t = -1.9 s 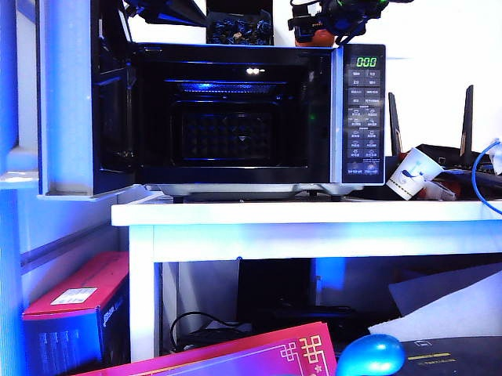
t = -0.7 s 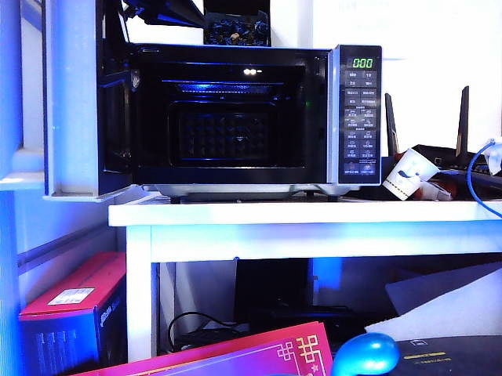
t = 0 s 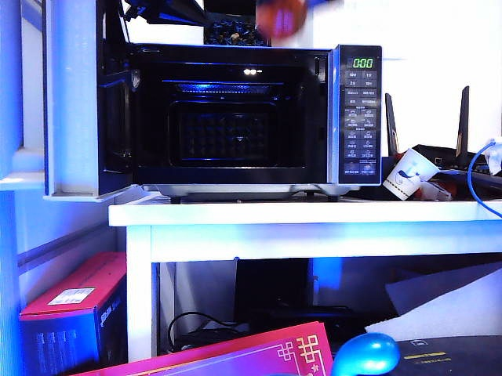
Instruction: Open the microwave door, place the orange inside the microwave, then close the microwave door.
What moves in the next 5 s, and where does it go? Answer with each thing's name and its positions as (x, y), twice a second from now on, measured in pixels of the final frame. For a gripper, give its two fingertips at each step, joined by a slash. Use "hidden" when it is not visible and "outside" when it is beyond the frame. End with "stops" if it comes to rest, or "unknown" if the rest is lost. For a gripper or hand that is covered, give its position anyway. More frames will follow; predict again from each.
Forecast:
orange: (281, 15) (267, 89) (256, 137) (246, 142) (226, 128) (221, 131) (240, 134) (243, 138) (243, 146) (242, 151) (242, 138)
black microwave door: (89, 96) (89, 96) (89, 96) (88, 96) (81, 96) (70, 96) stops
right gripper: (256, 6)/(307, 4) (247, 78)/(291, 77) (237, 128)/(277, 127) (228, 138)/(266, 137) (207, 124)/(246, 122) (203, 127)/(242, 123) (222, 131)/(259, 127) (226, 136)/(261, 133) (226, 145)/(261, 142) (225, 149)/(260, 147) (224, 138)/(260, 133)

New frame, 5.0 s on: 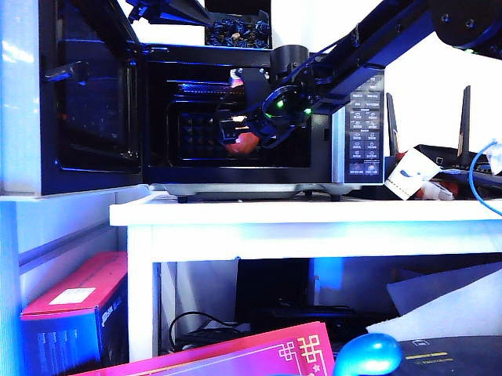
orange: (242, 137) (248, 148) (251, 149) (255, 149) (249, 146) (242, 141) (246, 149) (248, 151) (253, 150) (260, 150) (268, 150)
right gripper: (224, 138)/(260, 132) (230, 152)/(265, 145) (234, 154)/(267, 144) (238, 154)/(273, 145) (232, 149)/(267, 141) (225, 143)/(259, 137) (228, 152)/(263, 146) (231, 155)/(266, 149) (235, 153)/(271, 145) (241, 147)/(279, 139) (248, 141)/(287, 133)

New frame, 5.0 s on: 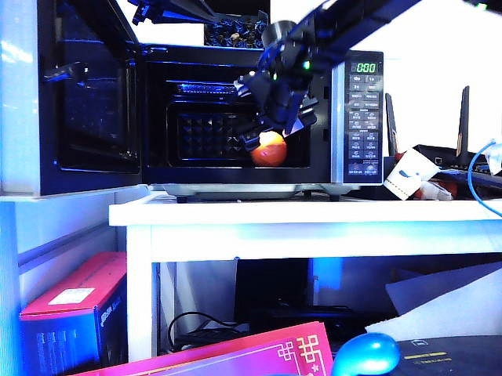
black microwave door: (67, 96) (67, 96) (69, 96) (76, 96) (77, 96) (77, 96) (121, 94) (191, 95) (224, 97) (238, 100) (243, 105)
left gripper: (218, 22)/(218, 16) (219, 21)/(219, 15) outside outside outside outside outside outside outside outside (285, 31)/(293, 28)
right gripper: (248, 141)/(287, 133) (262, 152)/(296, 141) (275, 114)/(310, 103) outside outside outside outside outside outside outside outside

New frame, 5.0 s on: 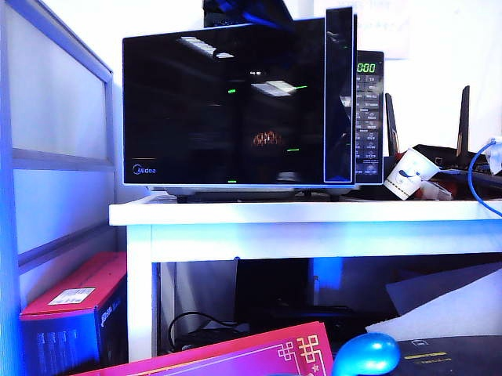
black microwave door: (243, 105) (240, 109) (239, 112) stops
left gripper: (287, 30)/(295, 27) (266, 48)/(274, 46) (248, 61)/(256, 59) (234, 66)/(242, 63) (231, 71)/(239, 68) outside outside outside outside outside (40, 185)/(42, 174)

